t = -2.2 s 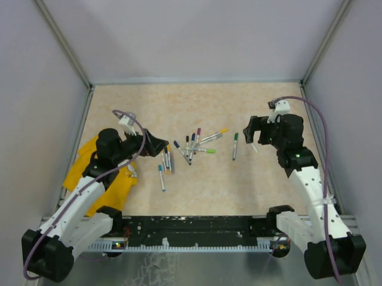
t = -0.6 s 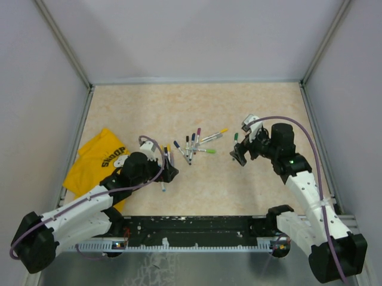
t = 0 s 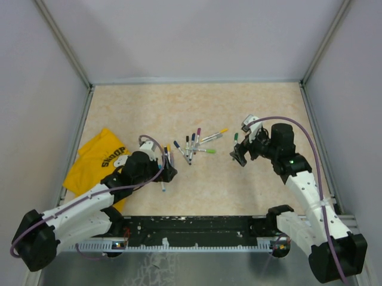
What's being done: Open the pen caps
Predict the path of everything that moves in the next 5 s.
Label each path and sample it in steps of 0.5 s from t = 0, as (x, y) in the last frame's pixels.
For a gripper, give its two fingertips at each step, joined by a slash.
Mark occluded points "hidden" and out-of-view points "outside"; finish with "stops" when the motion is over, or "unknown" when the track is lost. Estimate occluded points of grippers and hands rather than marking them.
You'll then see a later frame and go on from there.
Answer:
white marker with light-blue tip: (162, 178) (162, 178) (162, 178) (162, 178) (162, 178) (162, 178) (162, 178) (161, 178) (162, 178) (171, 170) (185, 164)
light-blue pen cap: (160, 168) hidden hidden hidden hidden hidden hidden hidden hidden (172, 159) (185, 152)
robot's left gripper: (159, 169)/(176, 171) (157, 171)/(174, 172) (159, 174)/(168, 174) (159, 178)/(165, 178) (160, 177)/(165, 177) (161, 177)/(163, 177) (161, 177)/(164, 177) (162, 177)/(162, 177) (160, 178)/(160, 178) (176, 168)/(176, 168) (194, 162)/(194, 162)
robot's right gripper: (230, 153)/(244, 137) (230, 153)/(244, 137) (230, 153)/(244, 137) (230, 154)/(244, 137) (230, 154)/(244, 137) (230, 154)/(244, 138) (230, 154)/(244, 138) (230, 154)/(243, 138) (226, 157)/(239, 141) (217, 168)/(223, 153) (210, 168)/(217, 156)

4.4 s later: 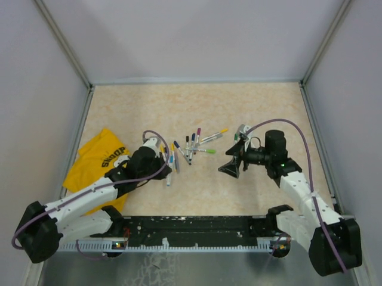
white marker with light-blue tip: (169, 171) (183, 164) (197, 158) (202, 156) (208, 153) (209, 154) (211, 154) (212, 156) (212, 158) stops
light-blue pen cap: (171, 160) (183, 153) (195, 146) (200, 144) (204, 141) (204, 143) (205, 145) (205, 147) (205, 149) stops
robot's left gripper: (170, 170)/(171, 170) (193, 164)/(193, 164) (197, 157)/(197, 157) (200, 154)/(201, 154) (208, 152)/(208, 152) (193, 148)/(200, 153) (182, 152)/(191, 162) (183, 154)/(192, 164) (183, 155)/(190, 161) (194, 151)/(199, 155) (204, 148)/(206, 150)
robot's right gripper: (218, 168)/(225, 153) (211, 168)/(217, 155) (208, 166)/(214, 155) (205, 169)/(210, 159) (206, 165)/(207, 163) (207, 162)/(207, 161) (214, 163)/(214, 161) (216, 166)/(216, 165) stops

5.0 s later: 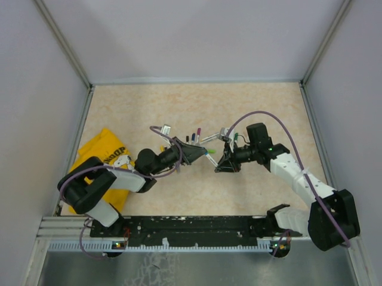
white marker with light-blue tip: (212, 160) (213, 160) (213, 161) (217, 159) (247, 153) (269, 152) (270, 155) stops
light-blue pen cap: (205, 151) (205, 152) (206, 152) (196, 131) (217, 118) (246, 124) (254, 125) (256, 124) (257, 123) hidden hidden
robot's left gripper: (205, 148)/(206, 150) (208, 150)/(208, 150) (210, 152)/(210, 152) (187, 112)/(187, 112) (214, 113)/(214, 113) (254, 118)/(254, 118) (252, 128)/(252, 128) (250, 128)/(252, 127) (248, 128)/(252, 126) (244, 123)/(251, 122) (213, 130)/(225, 137)
robot's right gripper: (215, 169)/(215, 168) (213, 173)/(215, 167) (212, 166)/(212, 166) (211, 164)/(211, 163) (254, 143)/(255, 142) (269, 152)/(270, 151) (268, 157)/(270, 157) (265, 157)/(267, 157) (265, 157)/(267, 156) (265, 155)/(270, 153) (251, 144)/(259, 140)

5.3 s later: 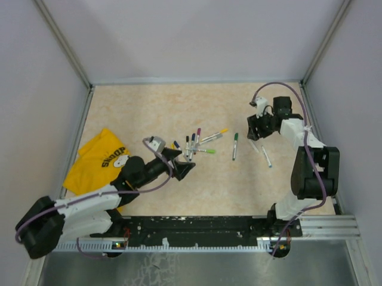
white marker with peach tip: (252, 144) (252, 144) (252, 144) (251, 142) (248, 146) (244, 144) (237, 145) (226, 149) (216, 153) (211, 155) (210, 156)
robot's left gripper: (182, 152)/(195, 163) (173, 164)/(183, 172) (174, 166)/(184, 173) (175, 167)/(184, 174) (175, 167)/(184, 175) (176, 167)/(184, 174) (177, 167)/(185, 174) (180, 168)/(188, 173) (184, 166)/(191, 170) (193, 156)/(201, 156) (199, 145)/(204, 145)
robot's right gripper: (247, 137)/(256, 133) (249, 145)/(254, 142) (250, 144)/(253, 142) (249, 143)/(250, 143) (247, 146)/(247, 146) (244, 144)/(245, 144) (236, 146)/(237, 145) (220, 154)/(220, 153) (212, 156)/(213, 155) (210, 157)/(210, 156) (209, 158)/(209, 158)

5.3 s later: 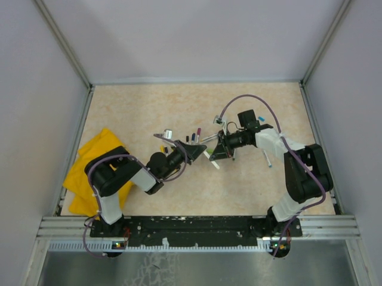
white marker with peach tip: (209, 157) (202, 169) (193, 172) (187, 173) (186, 173) (189, 171) (193, 169) (195, 171) (201, 168) (225, 151) (249, 152)
robot's left gripper: (205, 146)/(206, 146) (199, 157)/(200, 157) (187, 162)/(187, 162) (184, 162)/(184, 162) (184, 163)/(184, 163) (186, 161)/(186, 161) (193, 158)/(193, 159) (189, 155)/(189, 155) (155, 131)/(156, 131) (154, 141)/(154, 141) (162, 152)/(162, 152)
robot's right gripper: (209, 159)/(210, 159) (208, 162)/(209, 156) (209, 167)/(211, 155) (206, 183)/(205, 165) (203, 183)/(203, 167) (200, 182)/(201, 168) (193, 178)/(195, 169) (191, 173)/(191, 171) (195, 178)/(195, 176) (223, 154)/(224, 152) (249, 158)/(250, 157)

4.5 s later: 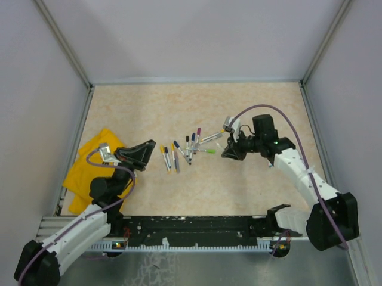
white marker with peach tip: (224, 151) (249, 152) hidden hidden hidden (263, 161) stops
robot's left gripper: (154, 141)/(154, 141) (162, 152)/(162, 152) (163, 154)/(163, 154) (163, 154)/(163, 154) (163, 154)/(163, 154) (164, 154)/(164, 154) (164, 155)/(164, 155) (166, 156)/(166, 156) (167, 157)/(167, 157) (169, 158)/(169, 158) (172, 159)/(172, 159)
robot's right gripper: (223, 154)/(223, 153) (248, 158)/(249, 157) (255, 160)/(256, 159) (257, 164)/(258, 163) (262, 165)/(264, 165) (261, 164)/(265, 163) (262, 163)/(266, 162) (261, 158)/(266, 156) (260, 154)/(265, 152) stops

